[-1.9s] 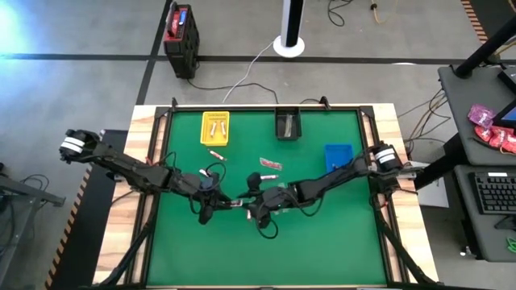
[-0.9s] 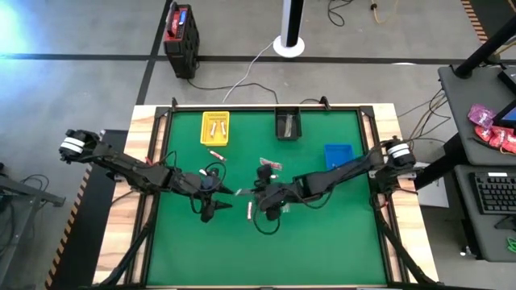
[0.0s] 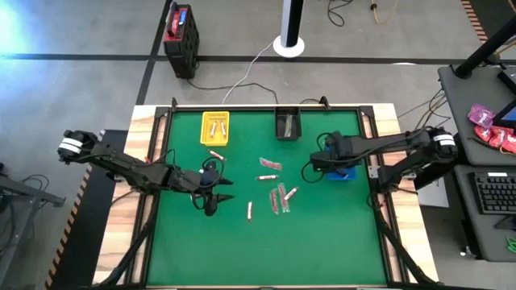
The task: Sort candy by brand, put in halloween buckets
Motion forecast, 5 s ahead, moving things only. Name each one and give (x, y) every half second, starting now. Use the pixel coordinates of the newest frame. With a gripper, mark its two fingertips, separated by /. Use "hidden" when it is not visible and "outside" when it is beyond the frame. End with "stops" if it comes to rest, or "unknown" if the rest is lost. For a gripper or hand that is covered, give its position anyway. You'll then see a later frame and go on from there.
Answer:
pink and white candy roll: (267, 177) (267, 177) (267, 177) (267, 177) (267, 177) (267, 177) (249, 156) (224, 126) hidden hidden (213, 133)
robot's left gripper: (234, 184)/(234, 196) (234, 184)/(234, 196) (241, 172)/(242, 184) (261, 170)/(261, 181) (267, 173)/(267, 183) (267, 177)/(267, 179) (259, 164)/(259, 165) (213, 123)/(214, 124) (213, 122)/(216, 124) (217, 125)/(221, 129) (238, 165)/(239, 172)
robot's right gripper: (341, 152)/(341, 152) (339, 158)/(342, 156) (302, 154)/(307, 149) (290, 162)/(294, 154) (291, 165)/(296, 156) (292, 166)/(296, 157) (292, 166)/(296, 157) (292, 167)/(296, 159) (292, 168)/(296, 159) (292, 167)/(296, 159) (281, 167)/(285, 158)

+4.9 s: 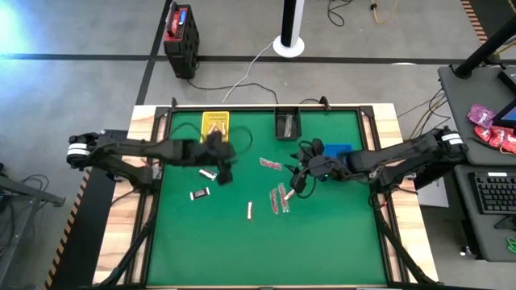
red licorice in clear wrapper: (271, 164) (271, 164) (271, 164) (271, 164) (273, 154) (285, 120) hidden hidden hidden (293, 134) (293, 134)
robot's left gripper: (236, 155)/(238, 161) (238, 175)/(238, 181) (236, 176)/(236, 182) (239, 176)/(239, 182) (239, 176)/(240, 182) (244, 174)/(244, 180) (244, 174)/(244, 180) (243, 174)/(243, 180) (217, 176)/(217, 182) (214, 184)/(214, 186) (209, 174)/(207, 178)
robot's right gripper: (285, 165)/(289, 156) (275, 171)/(279, 162) (275, 168)/(279, 161) (277, 170)/(278, 167) (275, 158)/(275, 158) (294, 123)/(294, 123) (291, 126)/(293, 124) (290, 127)/(296, 124) (287, 141)/(291, 138) (285, 145)/(290, 141) (286, 146)/(291, 141)

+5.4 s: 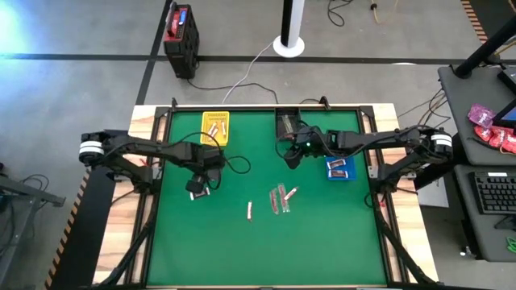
brown chocolate bar with white ends: hidden hidden (224, 186) (235, 185) (245, 184) (248, 183) (254, 181) (278, 172) hidden hidden (336, 156)
robot's left gripper: (210, 169)/(207, 177) (208, 172)/(205, 179) (212, 177)/(211, 179) (235, 186)/(235, 186) (244, 183)/(244, 183) (246, 183)/(246, 183) (247, 182)/(247, 183) (247, 171)/(246, 179) (248, 171)/(247, 179) (245, 173)/(244, 181) (240, 195)/(237, 202)
robot's right gripper: (286, 148)/(291, 143) (286, 149)/(291, 144) (285, 151)/(290, 146) (276, 173)/(278, 165) (262, 190)/(263, 182) (251, 187)/(252, 179) (253, 183)/(253, 183) (294, 156)/(294, 156) (336, 150)/(336, 150) (329, 150)/(329, 150) (285, 182)/(285, 182)

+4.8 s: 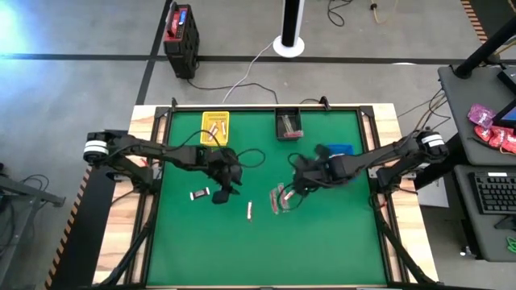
red licorice in clear wrapper: (283, 197) (283, 197) (283, 197) (283, 197) (283, 197) (287, 196) (284, 175) hidden (282, 127) hidden hidden
pink and white candy roll: (291, 193) hidden hidden hidden hidden hidden hidden (298, 173) (298, 173) (298, 173) hidden
robot's left gripper: (241, 186)/(239, 194) (234, 198)/(231, 205) (231, 185)/(229, 193) (229, 181)/(227, 190) (230, 181)/(228, 190) (232, 181)/(230, 189) (232, 181)/(231, 189) (231, 181)/(230, 189) (232, 181)/(231, 189) stops
robot's right gripper: (300, 166)/(300, 166) (289, 183)/(290, 181) (284, 190)/(290, 185) (281, 193)/(287, 187) (278, 194)/(283, 189) (280, 191)/(280, 191) (274, 166)/(275, 165) (280, 127)/(281, 127) (283, 114)/(285, 113) (281, 126)/(285, 122) (293, 173)/(293, 168)

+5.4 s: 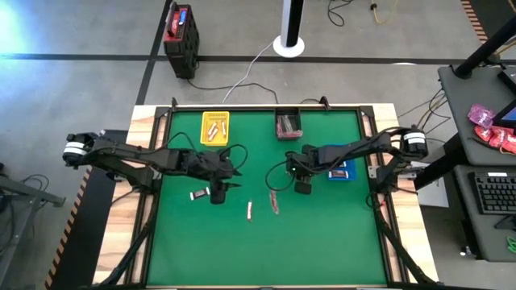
pink and white candy roll: hidden hidden (281, 177) (268, 182) (261, 185) (260, 185) hidden hidden hidden hidden hidden
robot's left gripper: (242, 176)/(241, 185) (250, 177)/(249, 186) (260, 185)/(258, 194) (259, 183)/(258, 192) (266, 183)/(265, 192) (263, 187)/(263, 188) (260, 178)/(260, 180) (220, 128)/(221, 130) (215, 125)/(217, 130) (224, 133)/(227, 140) (241, 143)/(243, 151)
robot's right gripper: (297, 174)/(298, 170) (296, 176)/(297, 175) (282, 180)/(282, 179) (263, 186)/(263, 185) (263, 186)/(263, 185) (264, 187)/(264, 185) (264, 184)/(265, 176) (268, 173)/(271, 163) (269, 175)/(272, 166) (272, 182)/(276, 174) (275, 193)/(280, 186)

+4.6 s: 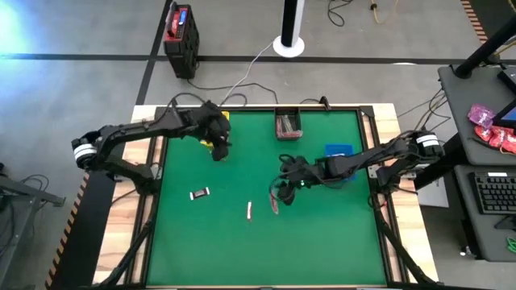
red licorice in clear wrapper: (274, 201) (274, 201) (274, 201) (275, 201) hidden (288, 126) (287, 127) hidden (286, 125) stops
robot's left gripper: (229, 137)/(231, 144) (239, 141)/(242, 149) (222, 129)/(226, 138) (221, 130)/(224, 139) (230, 143)/(233, 151) (234, 160)/(236, 168) (234, 171)/(236, 180) (236, 196)/(239, 203) (244, 208)/(249, 214) (244, 201)/(252, 210) (247, 204)/(250, 208)
robot's right gripper: (274, 185)/(279, 177) (275, 195)/(280, 188) (271, 201)/(278, 193) (270, 201)/(273, 197) (278, 177)/(279, 177) (288, 115)/(288, 115) (286, 116)/(290, 114) (280, 135)/(286, 129) (290, 152)/(296, 145) stops

